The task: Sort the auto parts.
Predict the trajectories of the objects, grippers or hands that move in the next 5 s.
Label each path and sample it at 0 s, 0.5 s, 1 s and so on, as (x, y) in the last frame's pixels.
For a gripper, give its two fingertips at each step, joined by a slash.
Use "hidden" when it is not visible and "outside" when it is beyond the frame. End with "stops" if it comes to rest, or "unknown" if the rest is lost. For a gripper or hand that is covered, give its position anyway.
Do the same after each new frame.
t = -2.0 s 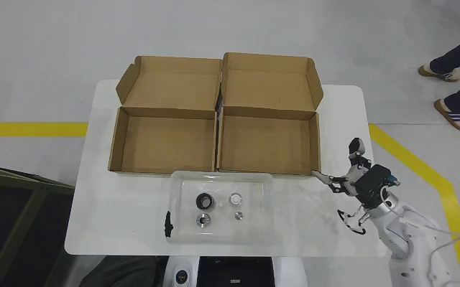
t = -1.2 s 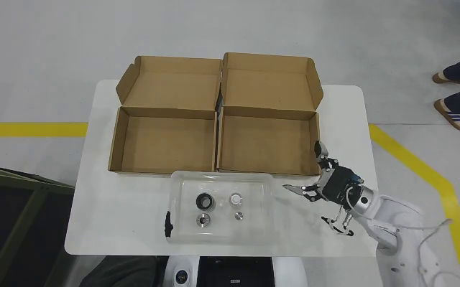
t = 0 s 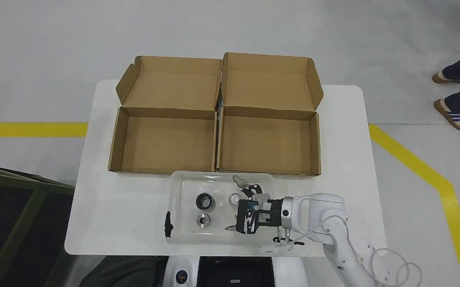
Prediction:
small white bottle: (236, 199) (236, 199) (236, 199) (232, 199) (229, 194) (238, 178) (245, 161) (253, 145) (250, 131) (244, 127) (240, 128)
robot's right gripper: (227, 232)/(233, 180) (228, 230)/(233, 181) (227, 213)/(230, 189) (225, 207)/(227, 193) (222, 203)/(223, 186) (227, 187)/(231, 168) (243, 167)/(248, 148) (246, 152)/(251, 135) (242, 130)/(249, 115) (235, 131)/(240, 120) (232, 131)/(237, 120)

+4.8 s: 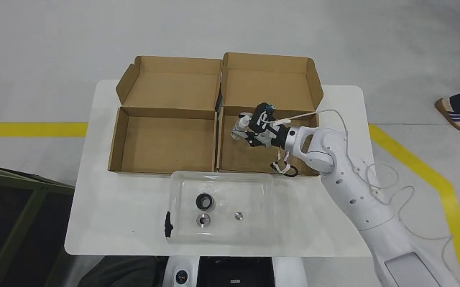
robot's right gripper: (233, 131)/(238, 120) (231, 133)/(237, 122) (229, 138)/(241, 116) (234, 142)/(253, 97) (239, 173)/(256, 119) (239, 212)/(244, 158) (241, 230)/(239, 179) (241, 238)/(235, 188) (243, 232)/(237, 187) (239, 226)/(235, 202) (237, 220)/(235, 213)

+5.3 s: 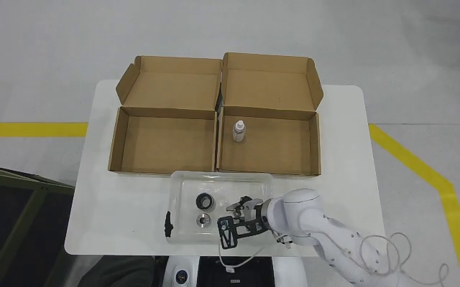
small yellowish part with metal tip: (236, 212) (226, 193) (236, 173) (249, 163) (256, 153) (262, 140) hidden hidden hidden (262, 152) hidden
robot's right gripper: (233, 216)/(231, 210) (221, 196)/(220, 188) (229, 176)/(231, 168) (242, 166)/(245, 158) (249, 154)/(252, 147) (254, 139)/(257, 132) (250, 140)/(251, 134) (253, 141)/(254, 136) (252, 143)/(254, 136) (250, 146)/(256, 125) (251, 153)/(259, 124)

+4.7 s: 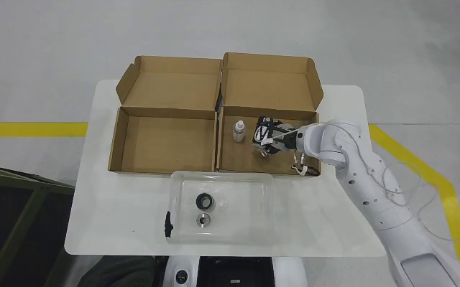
black cylindrical sleeve: (205, 202) (205, 202) (205, 202) (205, 202) (205, 202) (205, 202) (204, 201) (202, 199) (200, 198) (198, 195) (196, 184)
robot's right gripper: (252, 147)/(259, 124) (246, 160)/(255, 131) (222, 203)/(226, 164) (204, 222)/(203, 184) (202, 222)/(200, 184) (202, 215)/(202, 181) (203, 212)/(202, 183) (201, 213)/(200, 183) (196, 208)/(196, 188) (195, 206)/(194, 185) (193, 196)/(192, 172)

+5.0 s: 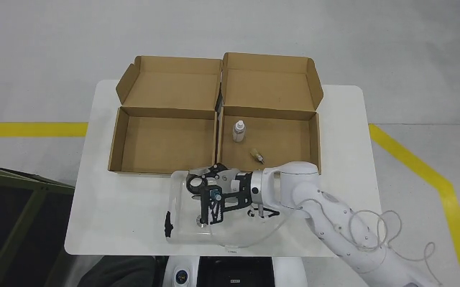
black cylindrical sleeve: (196, 184) (194, 169) (193, 154) (190, 140) (188, 133) (190, 132) (194, 131) stops
robot's right gripper: (193, 196)/(192, 172) (189, 183)/(189, 158) (188, 165)/(190, 140) (185, 150)/(187, 128) (182, 143)/(185, 122) (185, 142)/(187, 124) (189, 140)/(192, 123) (185, 147)/(189, 109) (173, 176)/(174, 124) (187, 210)/(184, 156) (196, 228)/(193, 174)

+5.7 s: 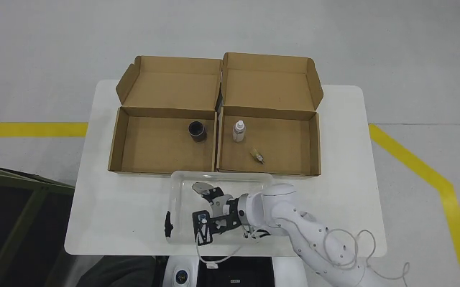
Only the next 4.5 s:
silver metal flange: hidden hidden hidden hidden (201, 211) (201, 197) (201, 183) (203, 170) (197, 162) (191, 155)
robot's right gripper: (201, 237)/(195, 186) (203, 236)/(197, 189) (201, 235)/(195, 196) (196, 226)/(193, 208) (193, 218)/(191, 203) (187, 204)/(187, 187) (189, 191)/(190, 173) (194, 177)/(196, 159) (194, 169)/(197, 150) (184, 163)/(187, 146)

